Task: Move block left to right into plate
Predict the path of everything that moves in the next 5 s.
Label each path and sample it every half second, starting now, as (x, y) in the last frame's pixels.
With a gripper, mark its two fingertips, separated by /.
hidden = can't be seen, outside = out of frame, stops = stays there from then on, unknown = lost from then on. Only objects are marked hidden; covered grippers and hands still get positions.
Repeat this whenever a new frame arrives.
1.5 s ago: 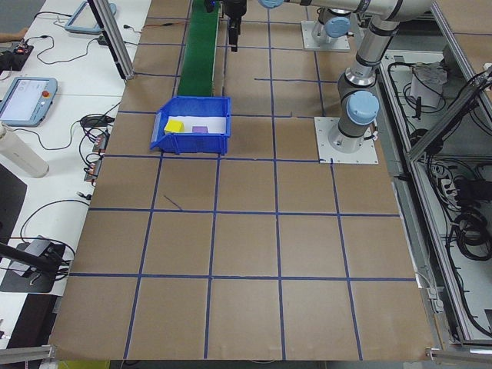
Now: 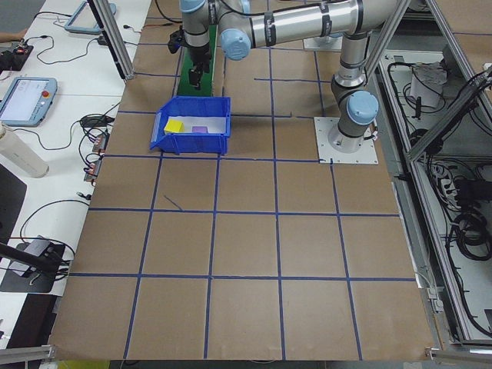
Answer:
yellow block: (175, 128) (175, 128) (175, 128) (175, 128) (175, 127) (176, 118) (179, 106) (186, 81) (196, 80) (200, 77) (200, 73)
robot's left gripper: (198, 88)/(206, 73) (172, 111)/(184, 97) (165, 123)/(179, 111) (161, 131)/(176, 119) (167, 132)/(175, 126) (166, 128)/(173, 122) (171, 108)/(177, 101) (180, 82)/(185, 75) (190, 83)/(198, 71) (189, 78)/(197, 67) (184, 83)/(193, 70)

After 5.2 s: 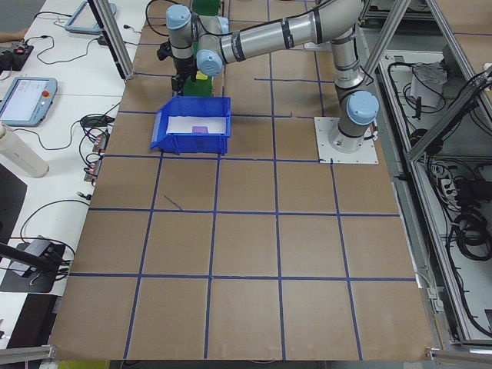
yellow block: (201, 72) hidden hidden hidden (202, 49) hidden hidden hidden hidden hidden hidden
purple block: (200, 132) (200, 132) (200, 132) (200, 132) (200, 132) (196, 121) (190, 100) (185, 82) (193, 83) (194, 80) (196, 77)
robot's left gripper: (181, 94)/(193, 82) (179, 112)/(197, 103) (180, 117)/(201, 115) (185, 125)/(206, 126) (196, 136)/(213, 136) (197, 137)/(205, 137) (185, 115)/(194, 116) (182, 83)/(191, 84) (187, 84)/(201, 85) (185, 80)/(204, 82) (189, 62)/(210, 64)

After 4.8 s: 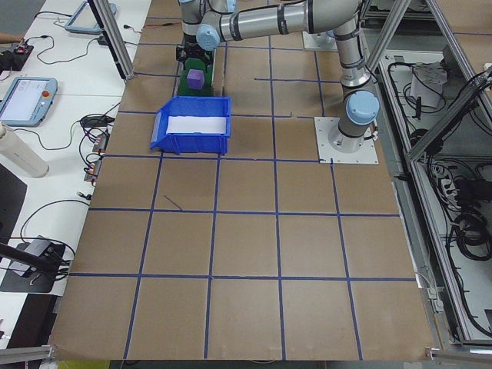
yellow block: hidden hidden hidden (206, 16) (207, 11) (207, 6) (208, 2) hidden hidden hidden hidden
purple block: (195, 78) (196, 74) (197, 70) (198, 65) (198, 61) (199, 56) (199, 52) (200, 47) (200, 43) (201, 39) (201, 35)
robot's left gripper: (186, 69)/(206, 71) (199, 49)/(220, 47) (215, 44)/(231, 34) (223, 44)/(230, 30) (224, 44)/(229, 30) (221, 50)/(226, 35) (221, 51)/(225, 36) (221, 52)/(226, 37) (220, 52)/(225, 37) (222, 52)/(226, 37) (228, 57)/(233, 42)
robot's right gripper: outside (217, 3)/outside (204, 7)/(206, 0) (199, 11)/(203, 6) (201, 16)/(203, 13) (204, 13)/(204, 13) outside outside outside outside outside

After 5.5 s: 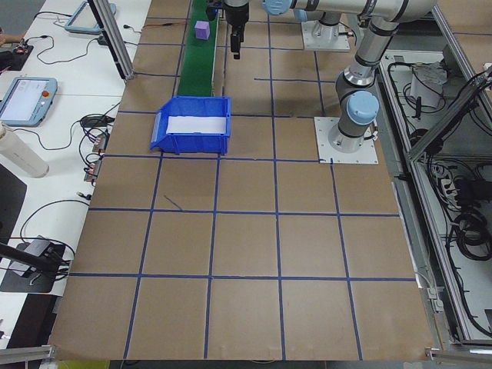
purple block: (202, 30) (203, 27) (203, 24) (203, 19) (204, 14) (204, 10) (205, 6) (205, 4) hidden hidden hidden
robot's left gripper: (237, 58)/(240, 43) (235, 66)/(237, 50) stops
robot's right gripper: outside outside outside (211, 0)/outside (201, 7)/(206, 5) (201, 15)/(203, 14) (203, 12)/(204, 10) outside outside outside outside

